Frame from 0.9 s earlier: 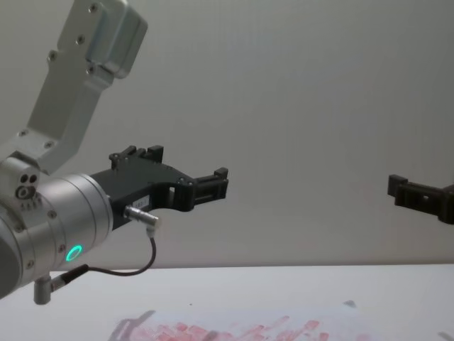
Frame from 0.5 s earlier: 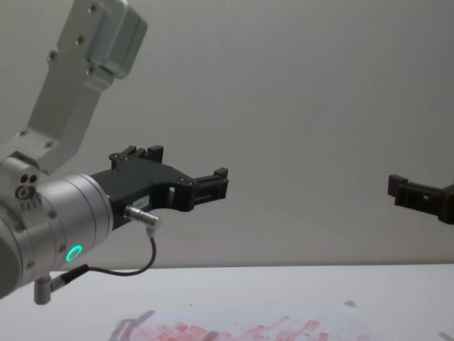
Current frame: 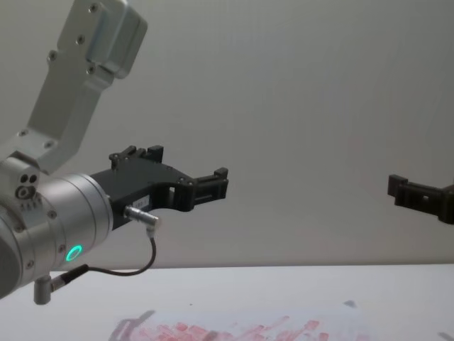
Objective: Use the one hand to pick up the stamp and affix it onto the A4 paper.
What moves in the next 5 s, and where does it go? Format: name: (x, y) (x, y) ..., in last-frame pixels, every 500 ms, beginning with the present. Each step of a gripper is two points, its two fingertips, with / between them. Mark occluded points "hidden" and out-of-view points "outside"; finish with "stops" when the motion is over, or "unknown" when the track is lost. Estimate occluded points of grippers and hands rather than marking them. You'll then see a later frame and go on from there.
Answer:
wooden block stamp: hidden hidden hidden hidden hidden hidden hidden hidden hidden (403, 280) (362, 325)
right gripper: (394, 185)/(453, 166) (394, 185)/(453, 166) outside outside outside outside outside outside outside (402, 289)/(427, 283) (362, 335)/(386, 327)

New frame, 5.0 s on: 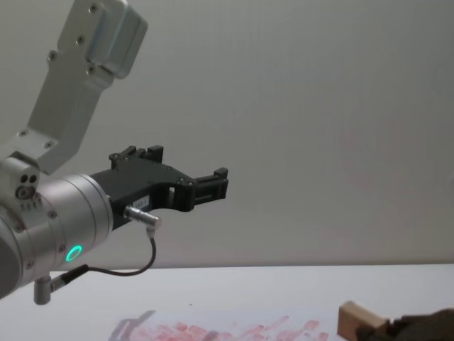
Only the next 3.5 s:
wooden block stamp: (362, 325) (348, 337) (363, 283) (412, 251) hidden hidden hidden hidden
white paper with red marks: (246, 327) (240, 326) (238, 325) stops
right gripper: (362, 335)/(386, 327) (349, 340)/(372, 340) (363, 289)/(387, 286) (411, 258)/(434, 253) outside outside outside outside

